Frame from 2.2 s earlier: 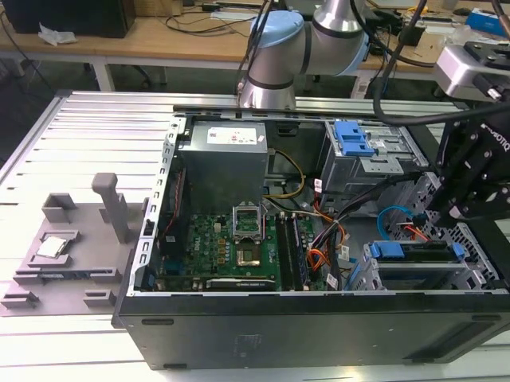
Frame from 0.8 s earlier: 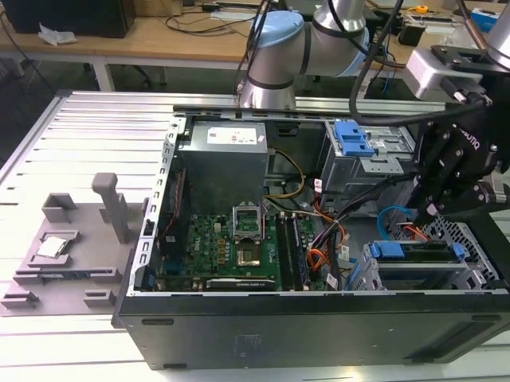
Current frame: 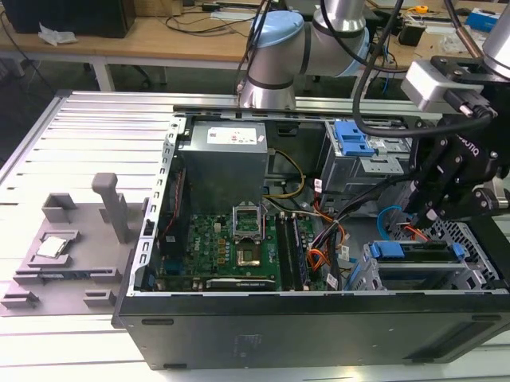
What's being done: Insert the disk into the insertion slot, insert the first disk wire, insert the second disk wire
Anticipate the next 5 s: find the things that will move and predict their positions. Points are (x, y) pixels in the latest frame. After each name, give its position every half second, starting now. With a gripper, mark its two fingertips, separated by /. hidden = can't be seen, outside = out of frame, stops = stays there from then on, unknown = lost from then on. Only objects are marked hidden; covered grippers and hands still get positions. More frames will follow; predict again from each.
gripper: (409, 210)/(417, 223) (409, 210)/(416, 223) (411, 214)/(414, 219) (411, 214)/(414, 219) (410, 216)/(413, 220) (410, 217)/(412, 222) (409, 219)/(411, 223) (408, 221)/(410, 226) (406, 223)/(409, 228) (405, 225)/(407, 230) (407, 230)/(410, 235)

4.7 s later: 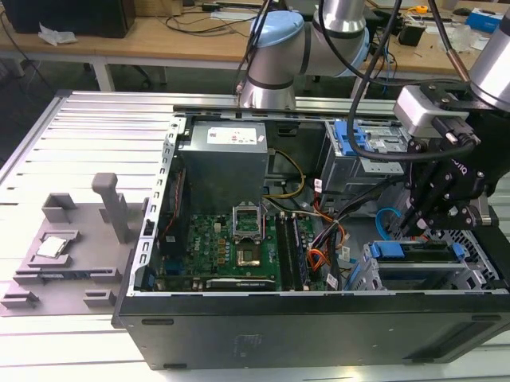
gripper: (405, 226)/(407, 231) (409, 233)/(412, 238) (415, 238)/(417, 242) (418, 238)/(421, 242) (418, 237)/(420, 242) (418, 237)/(420, 242) (417, 237)/(420, 242) (417, 236)/(419, 241) (416, 238)/(419, 243) stops

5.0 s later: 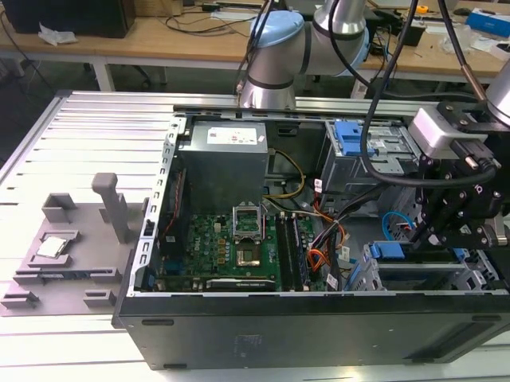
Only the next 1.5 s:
gripper: (415, 241)/(417, 246) (414, 239)/(419, 248) (424, 223)/(430, 231) (435, 215)/(435, 215)

